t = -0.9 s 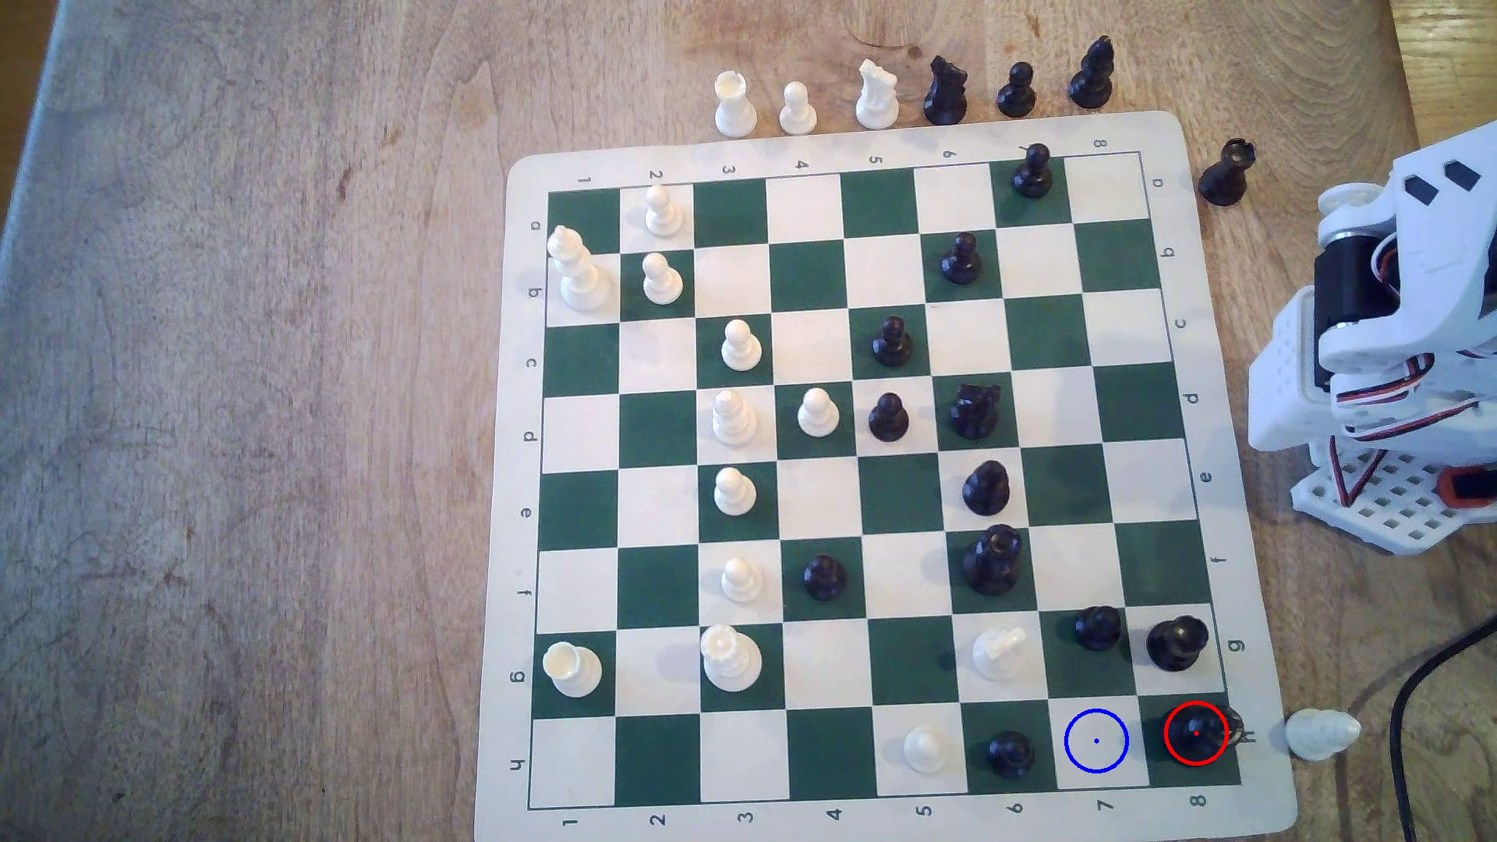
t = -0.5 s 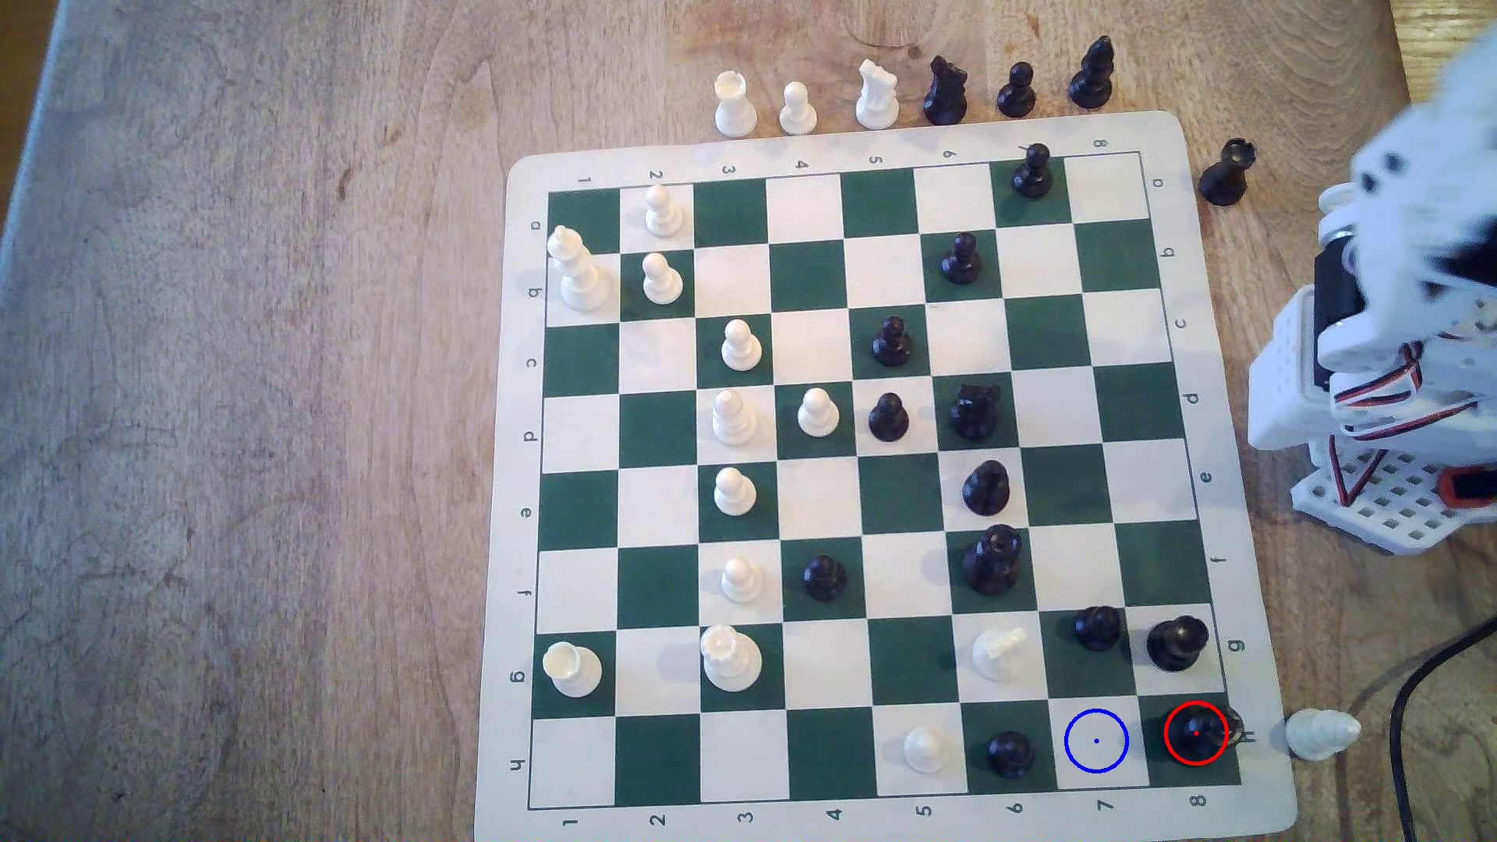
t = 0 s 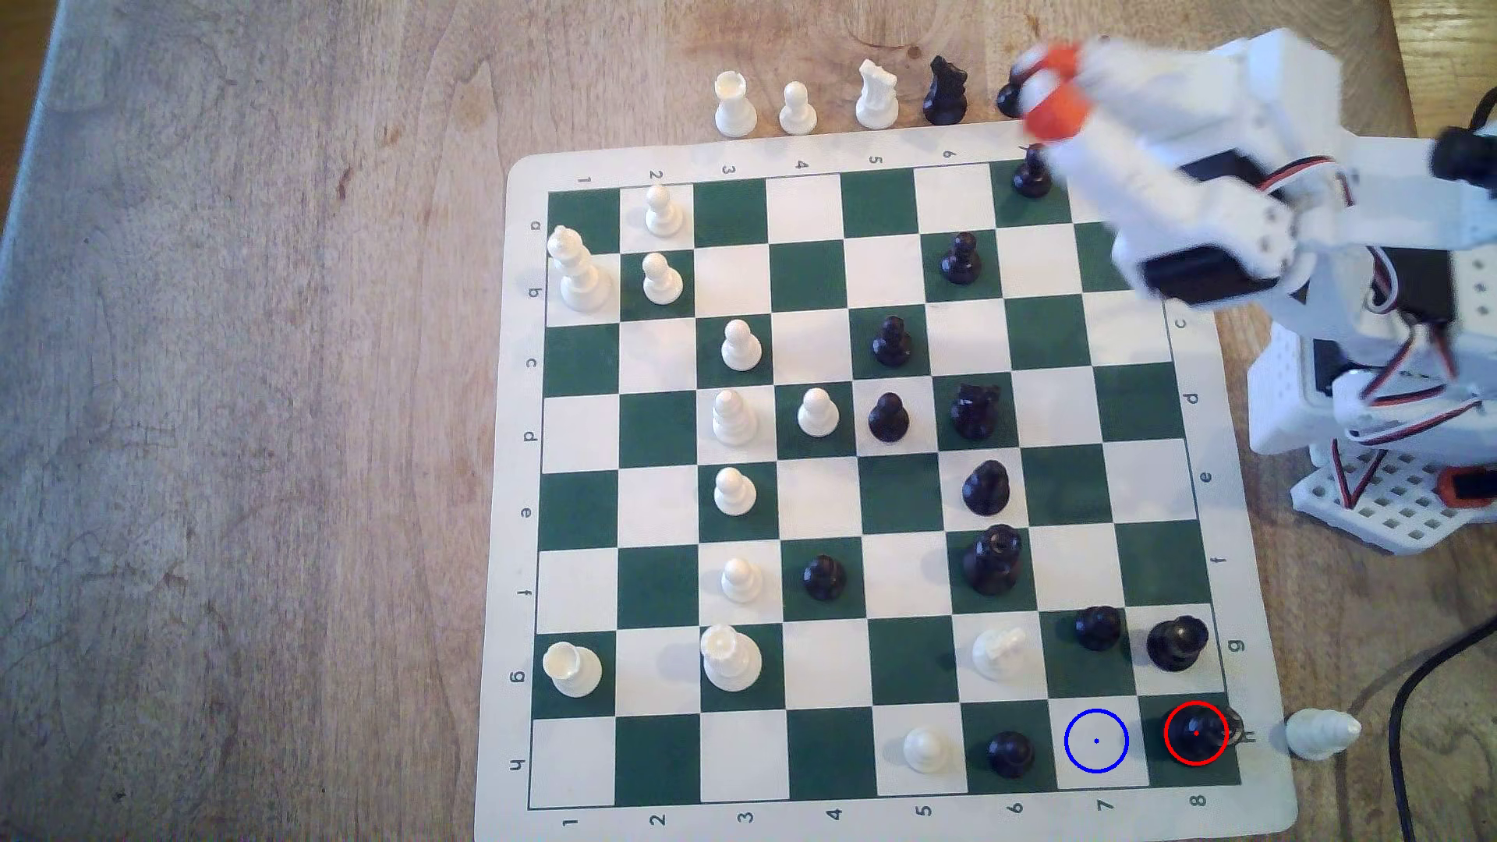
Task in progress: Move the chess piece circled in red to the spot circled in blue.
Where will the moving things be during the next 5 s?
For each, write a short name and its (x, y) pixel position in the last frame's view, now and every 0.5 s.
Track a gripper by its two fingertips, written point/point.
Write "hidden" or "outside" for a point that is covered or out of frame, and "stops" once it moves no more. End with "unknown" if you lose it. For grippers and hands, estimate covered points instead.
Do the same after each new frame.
gripper: (1017, 143)/(1017, 142) (984, 398)/(981, 386) (1151, 610)/(1118, 578) (1223, 644)/(1178, 613) (1233, 697)/(1186, 668) (1228, 726)/(1188, 703) (1228, 741)/(1187, 719) (1225, 743)/(1185, 722) (1231, 745)/(1196, 728) (1236, 728)/(1202, 711) (1234, 735)/(1211, 723)

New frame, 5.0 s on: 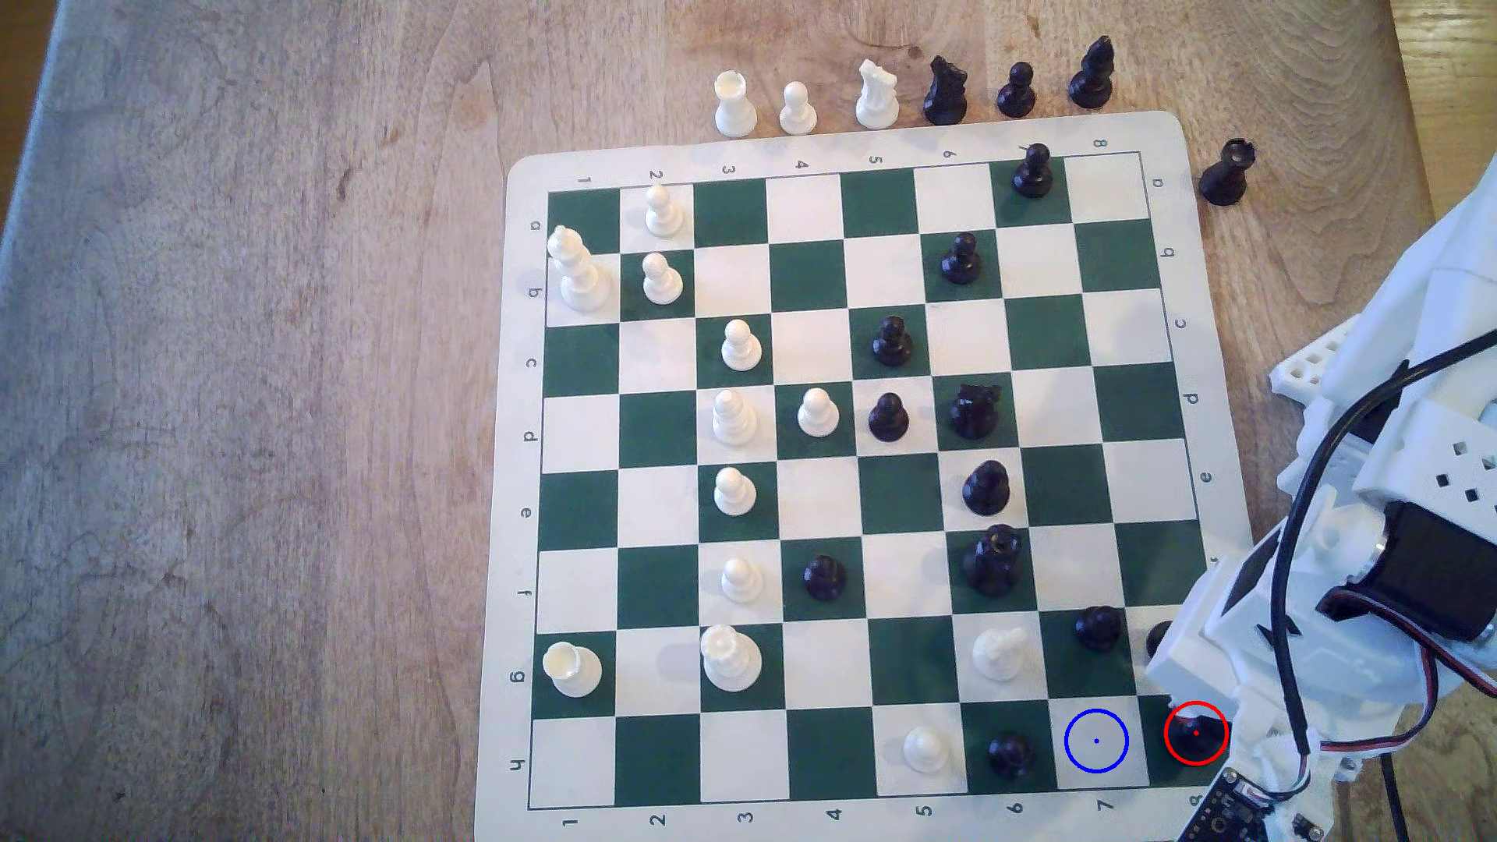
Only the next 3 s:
black chess king: (1205, 732) (1237, 718) (1140, 724) (1105, 731) stops
gripper: (1234, 735)/(1211, 723) (1250, 716)/(1233, 707) (1161, 736)/(1145, 726) (1140, 737)/(1125, 728) (1146, 748)/(1130, 738) (1137, 759)/(1122, 750) (1133, 761)/(1078, 726)

